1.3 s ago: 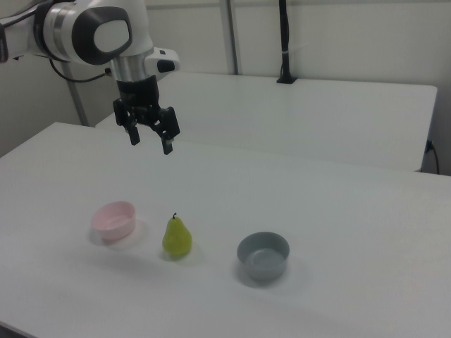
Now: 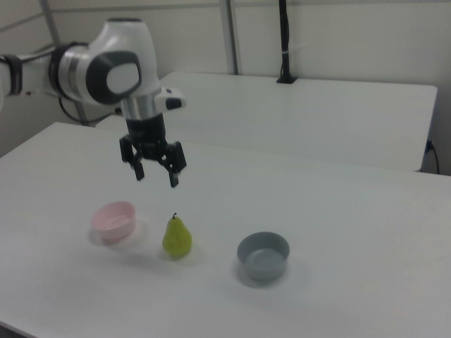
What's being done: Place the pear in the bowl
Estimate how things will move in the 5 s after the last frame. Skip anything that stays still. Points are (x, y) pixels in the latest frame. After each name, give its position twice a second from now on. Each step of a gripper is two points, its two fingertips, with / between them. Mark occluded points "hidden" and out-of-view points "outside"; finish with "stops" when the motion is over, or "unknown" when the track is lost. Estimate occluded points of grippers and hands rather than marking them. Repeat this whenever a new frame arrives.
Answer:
green pear: (177, 237) (177, 237) (177, 237) (175, 231) (167, 194) (159, 156) (113, 154) (111, 172) (110, 192) (110, 210) (112, 218)
gripper: (174, 186)/(143, 180) (184, 217)/(153, 215) (190, 239)/(159, 238) (189, 243)/(164, 243) (185, 220)/(160, 221) (172, 162)/(145, 163) (127, 160)/(102, 162) (114, 167)/(89, 168) (118, 200)/(95, 203) (122, 213)/(99, 215) (127, 210)/(97, 214)

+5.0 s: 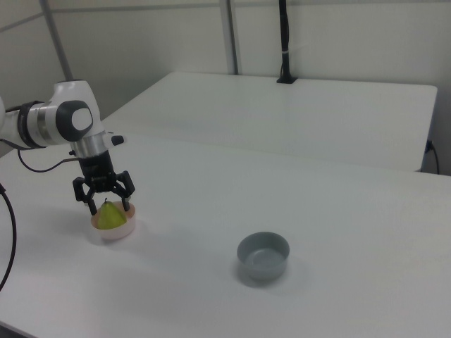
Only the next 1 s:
gripper: (126, 211)/(97, 214) (124, 194)/(94, 197) (119, 151)/(87, 151)

